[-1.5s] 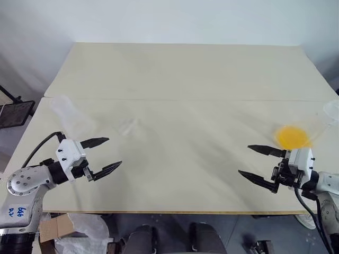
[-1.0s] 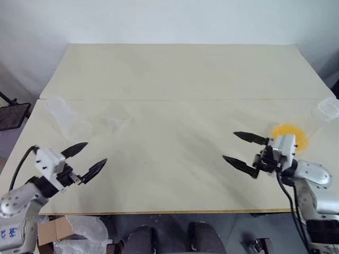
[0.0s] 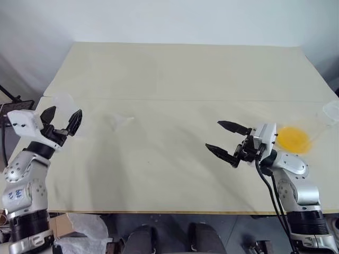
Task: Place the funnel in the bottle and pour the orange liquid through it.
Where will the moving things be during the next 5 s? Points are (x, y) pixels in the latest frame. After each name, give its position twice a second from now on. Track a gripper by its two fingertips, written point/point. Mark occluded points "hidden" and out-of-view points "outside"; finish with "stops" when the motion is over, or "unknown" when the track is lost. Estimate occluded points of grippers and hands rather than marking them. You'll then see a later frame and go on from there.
translucent plastic flask: (73, 117) (72, 119) (71, 120) (105, 89) (191, 130) (199, 133) (190, 131) (186, 133) (188, 138) stops
clear funnel: (119, 121) (118, 122) (118, 122) (126, 127) hidden hidden (155, 121) (156, 122) (150, 126) (135, 123) (125, 115)
large clear carafe: (309, 128) (309, 128) (309, 128) (314, 130) (314, 130) (319, 133) (315, 131) stops
left gripper: (56, 106)/(81, 109) (52, 106)/(79, 105) (49, 106)/(77, 100) (94, 69)/(117, 76) (204, 112)/(208, 129) (211, 112)/(213, 131) (188, 94)/(192, 119) (140, 108)/(148, 130) (78, 149)/(98, 160) (108, 132)/(125, 144) (129, 125)/(141, 134)
right gripper: (217, 122)/(205, 144) (217, 121)/(204, 143) (217, 121)/(203, 142) (225, 122)/(210, 143) (268, 142)/(244, 161) (275, 149)/(247, 166) (267, 138)/(241, 156) (251, 124)/(230, 146) (226, 132)/(215, 158) (233, 138)/(220, 161) (236, 138)/(221, 160)

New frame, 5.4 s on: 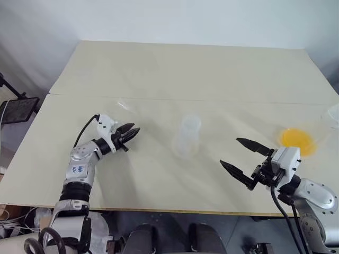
clear funnel: (123, 110) (127, 114) (131, 121) (132, 122) (134, 122) (138, 120) (154, 116) (170, 112) (178, 113) (186, 114) (192, 114)
left gripper: (135, 124)/(140, 128) (111, 120)/(128, 131) (121, 111)/(138, 120) (123, 114)/(140, 124) (125, 115)/(140, 124) (128, 113)/(138, 118) (141, 107)/(146, 111) (163, 100)/(166, 107) (172, 101)/(174, 108) (187, 102)/(187, 114) (184, 102)/(184, 121)
right gripper: (236, 139)/(220, 160) (234, 140)/(217, 161) (234, 136)/(217, 157) (236, 135)/(218, 158) (236, 134)/(218, 159) (232, 135)/(215, 161) (231, 135)/(215, 162) (241, 137)/(222, 160) (243, 137)/(222, 158) (241, 138)/(219, 158) (255, 136)/(230, 153)

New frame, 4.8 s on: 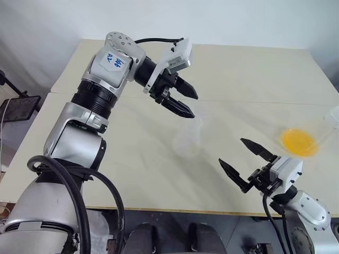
large clear carafe: (315, 131) (312, 130) (311, 129) (311, 129) (311, 129) (313, 127) (312, 125) (307, 123) (273, 110) (240, 102) (232, 96)
left gripper: (198, 98)/(195, 117) (164, 107)/(167, 128) (145, 116)/(153, 137) (147, 121)/(156, 143) (148, 122)/(156, 144) (148, 122)/(156, 143) (149, 120)/(157, 142) (150, 119)/(158, 142) (150, 117)/(160, 140) stops
right gripper: (240, 139)/(218, 158) (276, 132)/(248, 146) (312, 140)/(285, 148) (338, 166)/(323, 168) (338, 146)/(319, 148) (338, 120)/(318, 122) (338, 109)/(315, 111) (338, 102)/(311, 104) (295, 87)/(267, 95) (241, 78)/(222, 97) (217, 78)/(205, 102)

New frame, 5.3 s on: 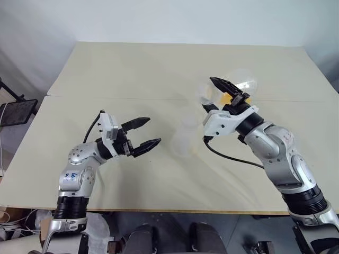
large clear carafe: (230, 91) (229, 83) (234, 80) (235, 80) (236, 80) (238, 78) (239, 75) (241, 72) (244, 65) (246, 60) (247, 61)
left gripper: (151, 119)/(162, 139) (153, 119)/(164, 139) (155, 119)/(165, 140) (157, 120)/(167, 141) (158, 119)/(168, 140) (158, 119)/(169, 140) (159, 119)/(169, 140) (159, 119)/(170, 139) stops
right gripper: (210, 77)/(201, 103) (205, 82)/(201, 108) (206, 83)/(202, 108) (204, 87)/(202, 111) (203, 90)/(204, 112) (203, 90)/(205, 112) (204, 89)/(206, 111) (204, 89)/(207, 110) (206, 84)/(209, 106) (207, 81)/(211, 103) (209, 80)/(212, 103)

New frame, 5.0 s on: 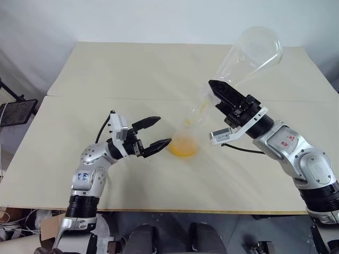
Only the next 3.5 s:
large clear carafe: (247, 61) (245, 63) (261, 92) (284, 124) (307, 130) (313, 131) (316, 133) (319, 135)
left gripper: (161, 117)/(172, 139) (161, 117)/(172, 139) (161, 117)/(172, 139) (162, 116)/(172, 138) (160, 116)/(170, 138) (159, 116)/(169, 138) (145, 122)/(156, 144) (131, 131)/(141, 152)
right gripper: (209, 80)/(212, 103) (208, 83)/(210, 105) (255, 91)/(242, 107) (315, 102)/(283, 108) (335, 113)/(317, 115) (338, 115)/(331, 116) outside (265, 142)/(251, 169)

